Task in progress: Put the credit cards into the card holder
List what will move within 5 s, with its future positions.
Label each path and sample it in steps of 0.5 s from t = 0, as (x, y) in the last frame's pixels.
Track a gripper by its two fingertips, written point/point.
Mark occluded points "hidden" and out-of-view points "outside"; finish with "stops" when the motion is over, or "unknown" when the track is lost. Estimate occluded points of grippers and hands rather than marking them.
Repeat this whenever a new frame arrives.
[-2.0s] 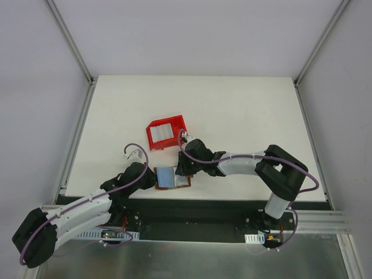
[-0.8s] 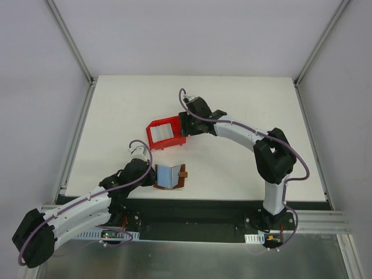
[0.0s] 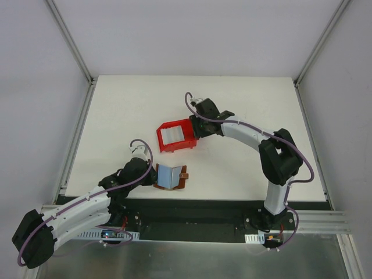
red plastic bin: (177, 135) (195, 141) (198, 141) (198, 141) (198, 141) (199, 142) (199, 142) (196, 143) (194, 144) stops
robot's right gripper: (196, 136)/(203, 133) (214, 141)/(221, 138) (212, 134)/(224, 130) (199, 136)/(212, 133) (193, 137)/(207, 134) (189, 140)/(203, 137) (190, 140)/(203, 137) (193, 138)/(200, 137) (196, 138)/(199, 137) (197, 137)/(198, 137) (202, 133)/(202, 133)

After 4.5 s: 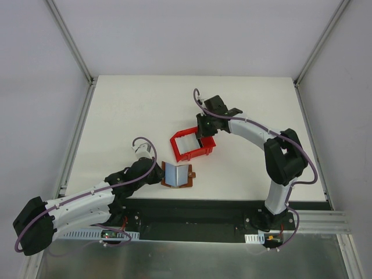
brown card holder with clear sleeves: (177, 176) (177, 176) (177, 177) (178, 180) (181, 182) (182, 183) (183, 183) (184, 181) (189, 185) stops
black credit card: (199, 140) (202, 137) (205, 133) (200, 161) (196, 167) (188, 183) (188, 184) (190, 181) (195, 184) stops
robot's left gripper: (166, 172)/(166, 172) (165, 174)/(165, 174) (166, 174)/(166, 174) (170, 178)/(170, 178) (171, 179)/(171, 179) (172, 181)/(172, 181) (170, 182)/(170, 182) (173, 181)/(173, 181) (178, 183)/(178, 183) stops
robot's right gripper: (198, 137)/(198, 137) (202, 133)/(202, 133) (205, 129)/(205, 129) (200, 155)/(200, 155) (196, 159)/(196, 159) (187, 178)/(187, 178) (189, 178)/(189, 178) (192, 175)/(192, 175) (196, 178)/(196, 178) stops

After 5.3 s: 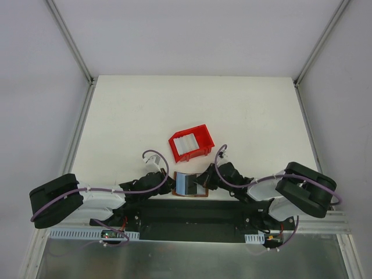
black credit card: (191, 184) (187, 184) (186, 184) (183, 184) (181, 184) stops
robot's left gripper: (178, 182)/(178, 182) (178, 182)/(178, 182) (175, 182)/(175, 182) (175, 182)/(175, 182) (174, 182)/(174, 182) (175, 182)/(175, 182) (173, 182)/(173, 182) stops
robot's right gripper: (193, 180)/(193, 180) (189, 180)/(189, 180) (189, 179)/(194, 180) (184, 181)/(188, 181) (185, 181)/(186, 181) (183, 183)/(187, 184) (179, 177)/(185, 176) (186, 182)/(193, 181) (192, 182)/(197, 182) stops

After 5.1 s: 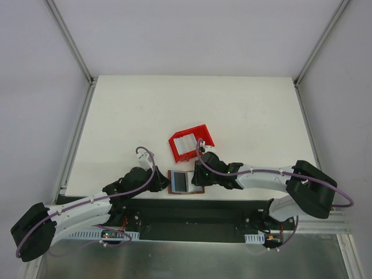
robot's right gripper: (193, 181)/(197, 181) (193, 181)/(197, 181) (178, 178)/(188, 175) (175, 181)/(187, 178) (175, 183)/(186, 178) (176, 182)/(187, 178) (180, 180)/(190, 177) (189, 177)/(200, 174) (188, 180)/(198, 176) (188, 182)/(200, 179) (181, 184)/(191, 182)

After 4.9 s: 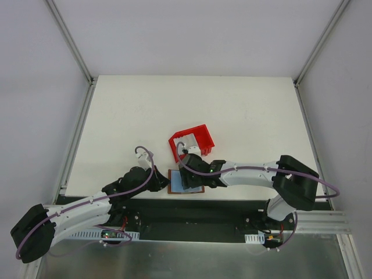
robot's right gripper: (183, 184)/(193, 181) (166, 184)/(176, 181) (171, 173)/(181, 169) (187, 179)/(198, 177) (183, 178)/(190, 176) (169, 181)/(177, 179) (173, 174)/(181, 171) (193, 150)/(203, 149) (186, 140)/(200, 138) (183, 143)/(198, 141) (182, 143)/(196, 141)

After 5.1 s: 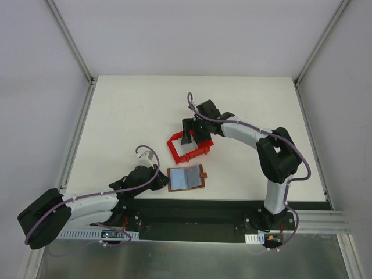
red plastic bin: (190, 145) (187, 145) (187, 145) (187, 145) (187, 146) (185, 147) (183, 147) stops
brown card holder with clear sleeves: (186, 178) (187, 178) (187, 178) (187, 178) (187, 178) (187, 178) (187, 178) (187, 178) (188, 179) (191, 185) (192, 185)
black credit card: hidden hidden hidden hidden hidden hidden hidden (191, 139) (197, 138) (195, 176) (195, 181)
robot's left gripper: (171, 179)/(171, 179) (171, 179)/(171, 179) (171, 179)/(171, 179) (171, 179)/(171, 179) (171, 179)/(171, 179) (172, 179)/(172, 179) (172, 179)/(172, 179) (172, 179)/(172, 179) (172, 180)/(172, 180) (176, 184)/(176, 184) (176, 184)/(176, 184)
robot's right gripper: (182, 143)/(195, 141) (185, 142)/(192, 140) (188, 141)/(192, 140) (184, 141)/(197, 138) (179, 146)/(192, 143) (184, 144)/(189, 143) (187, 144)/(188, 143) (190, 138)/(190, 138) (201, 132)/(201, 132) (198, 174)/(198, 174) (198, 179)/(198, 179)

